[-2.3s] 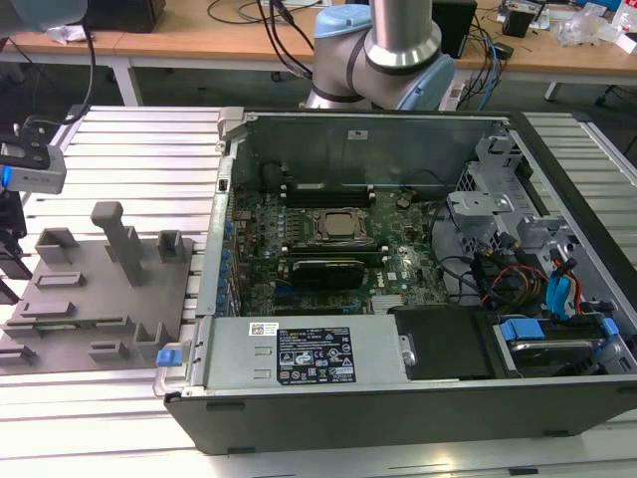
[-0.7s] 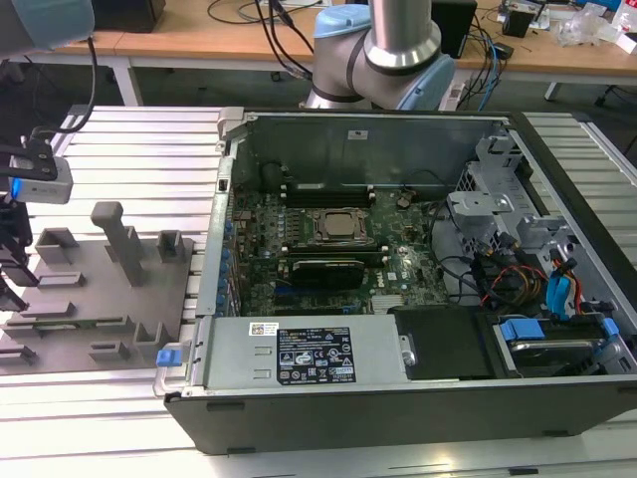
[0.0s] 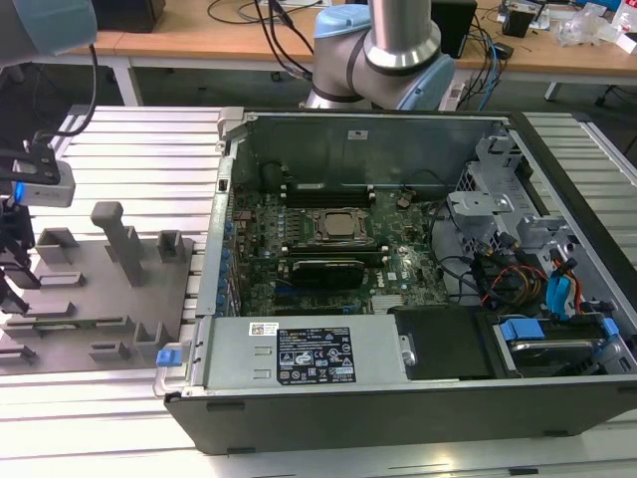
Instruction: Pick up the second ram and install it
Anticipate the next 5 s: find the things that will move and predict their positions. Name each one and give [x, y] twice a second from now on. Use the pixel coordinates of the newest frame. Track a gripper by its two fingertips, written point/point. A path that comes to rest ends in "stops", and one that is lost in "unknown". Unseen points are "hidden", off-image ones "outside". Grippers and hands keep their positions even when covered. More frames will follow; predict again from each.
gripper: [41, 298]/[32, 319] [42, 300]/[33, 321] [44, 302]/[35, 323] [45, 303]/[37, 324] [47, 305]/[39, 326] [49, 307]/[40, 327] [50, 309]/[42, 329] [52, 311]/[45, 331] [56, 314]/[48, 334] [61, 313]/[54, 332] [65, 315]/[58, 335]

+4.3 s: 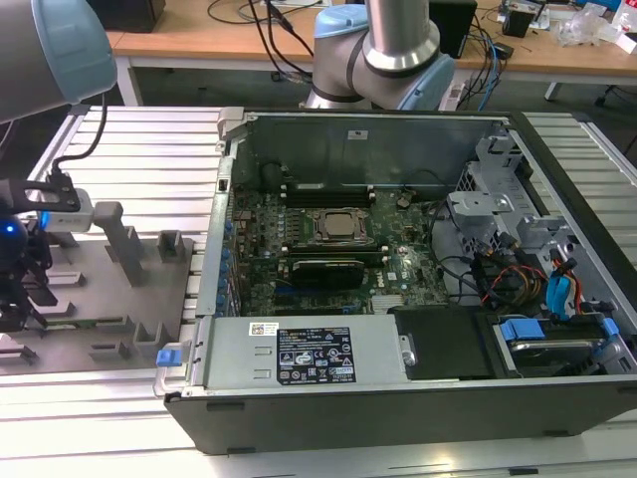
gripper: [58, 314]/[51, 334] [63, 314]/[56, 333] [68, 318]/[61, 338] [73, 319]/[67, 338] [76, 323]/[70, 341] [75, 328]/[72, 336] [74, 330]/[73, 333] stops

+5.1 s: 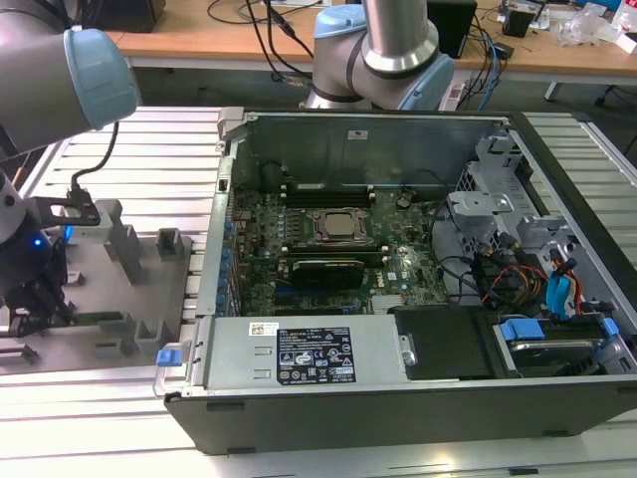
green RAM stick: [62, 320] [61, 318] [59, 317] [58, 315] [57, 313] [55, 311] [53, 307] [50, 303] [47, 299] [43, 295] [40, 289]
gripper: [72, 327]/[71, 330] [70, 326]/[69, 328] [69, 324]/[68, 327] [67, 323]/[67, 325] [66, 321]/[65, 324] [64, 319]/[63, 322] [62, 316]/[61, 319] [59, 312]/[58, 315] [55, 308]/[54, 311] [52, 304]/[51, 307] [48, 299]/[47, 302]

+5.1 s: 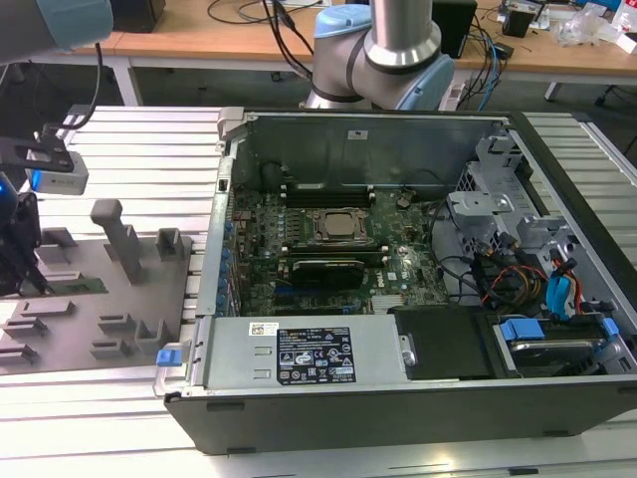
green RAM stick: [39, 288] [35, 283] [32, 278] [28, 274] [25, 270] [22, 266] [19, 261] [15, 256] [12, 251] [8, 246] [5, 241]
gripper: [47, 298]/[46, 301] [44, 294]/[43, 297] [40, 289]/[38, 292] [36, 285]/[35, 288] [33, 281]/[32, 284] [29, 277]/[28, 280] [26, 274]/[25, 277] [21, 268]/[20, 271] [18, 264]/[17, 267] [15, 260]/[13, 263] [11, 255]/[9, 258]

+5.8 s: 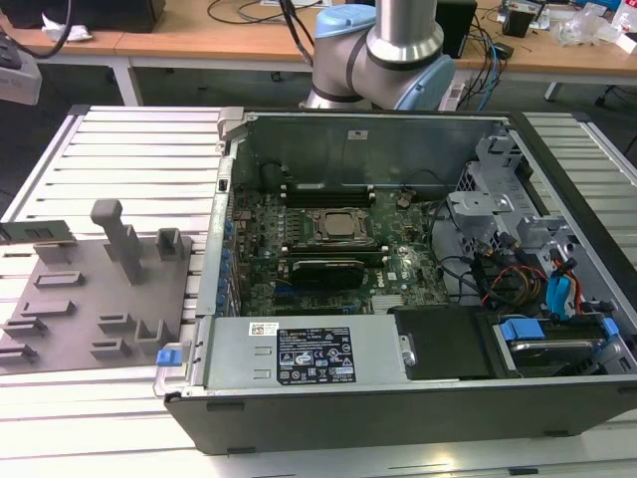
green RAM stick: [0, 233] [0, 226] [0, 218] [0, 212] [0, 204] [0, 176] [3, 158] [10, 158] [17, 158] [24, 157] [39, 157]
gripper: [4, 247]/[2, 250] outside outside outside outside outside outside outside outside [21, 175]/[20, 178] [46, 174]/[45, 177]

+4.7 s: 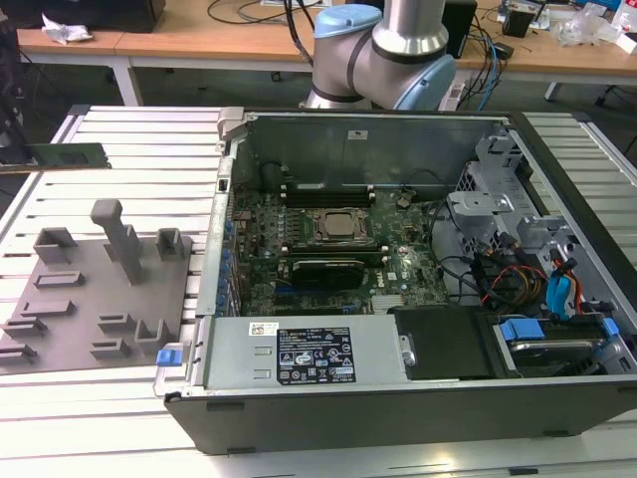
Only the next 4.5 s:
green RAM stick: [27, 157] [47, 157] [67, 157] [91, 157] [117, 157] [144, 157] [169, 157] [194, 157] [215, 157] [227, 157]
gripper: [32, 174]/[30, 177] [51, 174]/[50, 177] [73, 174]/[72, 177] [94, 173]/[93, 176] [123, 173]/[122, 176] [147, 172]/[146, 175] [173, 172]/[173, 175] [196, 171]/[196, 174] [215, 171]/[215, 174] [232, 170]/[231, 173]

